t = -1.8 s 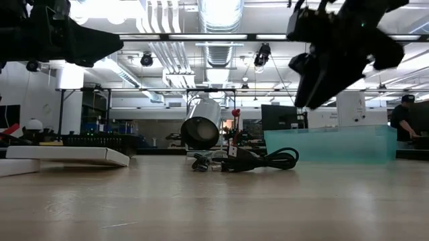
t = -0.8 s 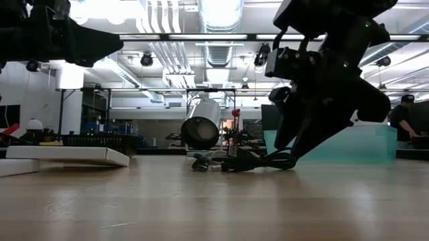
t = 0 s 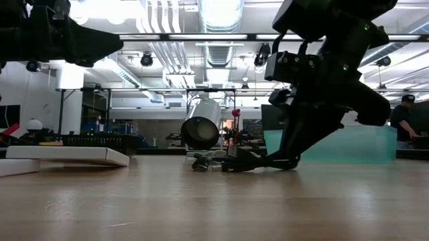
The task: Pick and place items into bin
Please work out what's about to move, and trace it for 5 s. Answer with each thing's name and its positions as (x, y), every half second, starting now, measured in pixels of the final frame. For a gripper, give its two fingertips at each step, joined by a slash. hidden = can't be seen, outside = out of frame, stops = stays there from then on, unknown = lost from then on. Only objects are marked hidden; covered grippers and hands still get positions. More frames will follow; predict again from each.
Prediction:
thick black USB cable: (255, 161) (260, 136) (289, 97) (312, 107) (319, 145) (320, 153) stops
bundled white cable: (232, 157) (232, 157) (232, 157) (232, 157) (232, 157) (232, 157) (232, 157) (232, 157) (243, 150) (263, 106) (294, 100)
robot's right gripper: (287, 157)/(283, 155) (287, 134)/(287, 134) (300, 86)/(300, 86) (333, 108)/(333, 108) (332, 109)/(334, 108) (271, 77)/(274, 78) (246, 115)/(243, 113) (228, 148)/(225, 146) (234, 163)/(232, 162) (257, 109)/(256, 109) (288, 89)/(288, 89)

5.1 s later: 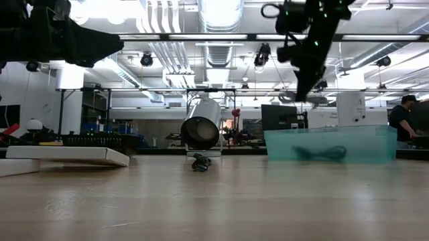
bundled white cable: (303, 98) (306, 127) (310, 154) stops
thin black cable: (201, 163) (201, 163) (201, 163) (201, 163) (201, 163) (203, 163) (212, 162) (248, 159) (278, 105) (311, 88) (330, 128)
robot's right gripper: (298, 102)/(298, 102) (312, 126)/(313, 125) (270, 98)/(271, 103) (253, 85)/(243, 86) (225, 117)/(215, 113) (210, 143)/(198, 140) (213, 167)/(201, 164) (239, 163)/(238, 163) (265, 90)/(264, 90) (304, 88)/(304, 88) (321, 114)/(322, 114)

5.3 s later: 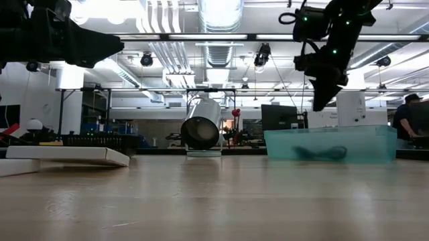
robot's left gripper: (123, 47)/(119, 43) (123, 47)/(119, 44) (123, 48)/(119, 45) (125, 55)/(121, 53) (130, 76)/(125, 74) (139, 77)/(131, 74) (123, 104)/(119, 102) (113, 136)/(106, 138) (115, 143)/(107, 144) (116, 145)/(107, 145) (117, 147)/(107, 147)
robot's right gripper: (316, 112)/(318, 112) (274, 75)/(274, 77) (308, 49)/(307, 50) (314, 46)/(313, 47) (311, 34)/(311, 35) stops

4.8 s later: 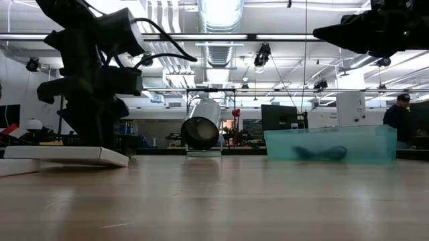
flat white printed box: (66, 156) (64, 156) (56, 157) (70, 151) (85, 145) (97, 138) (103, 125) (109, 111) (109, 116) (107, 125) (108, 125)
robot's left gripper: (116, 145)/(106, 145) (115, 148)/(105, 148) (108, 160)/(97, 160) (116, 165)/(112, 165) (122, 141)/(122, 141) (131, 122)/(131, 122) (141, 107)/(141, 107) (129, 99)/(129, 99) (128, 111)/(128, 111) (124, 117)/(124, 117) (125, 117)/(125, 117)

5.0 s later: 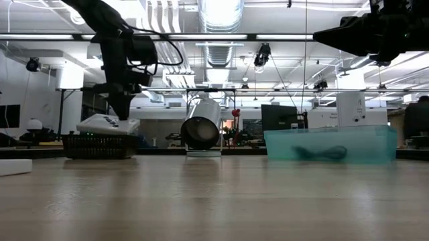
flat white printed box: (108, 125) (110, 139) (109, 141) (108, 143) stops
flat white box: (7, 167) (7, 167) (7, 167) (7, 167) (7, 167) (7, 167) (7, 167) (7, 167) (7, 167) (13, 167) (22, 167)
robot's left gripper: (125, 117)/(125, 117) (126, 121)/(125, 122) (132, 113)/(132, 114) (111, 118)/(116, 116) (86, 110)/(93, 109) (47, 109)/(59, 107) outside/(5, 138) outside outside outside outside
robot's right gripper: (311, 38)/(310, 38) (311, 38)/(310, 38) (311, 38)/(310, 38) (311, 38)/(310, 38) (311, 38)/(310, 38) (312, 45)/(311, 46) stops

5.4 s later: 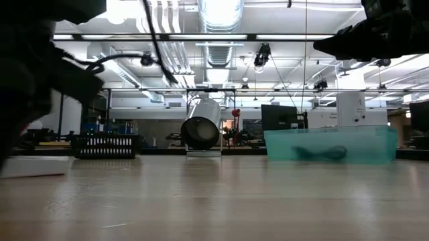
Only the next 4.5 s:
flat white box: (28, 167) (106, 120) (124, 108) (115, 116) (114, 125) (112, 133) (111, 140) stops
robot's left gripper: (6, 171)/(6, 171) (114, 115)/(114, 115) (124, 109)/(124, 109) (113, 117)/(113, 117) (113, 126)/(113, 126) (114, 131)/(113, 132) (119, 127)/(117, 131) (178, 82)/(178, 81) (143, 70)/(139, 67) (120, 56)/(119, 56)

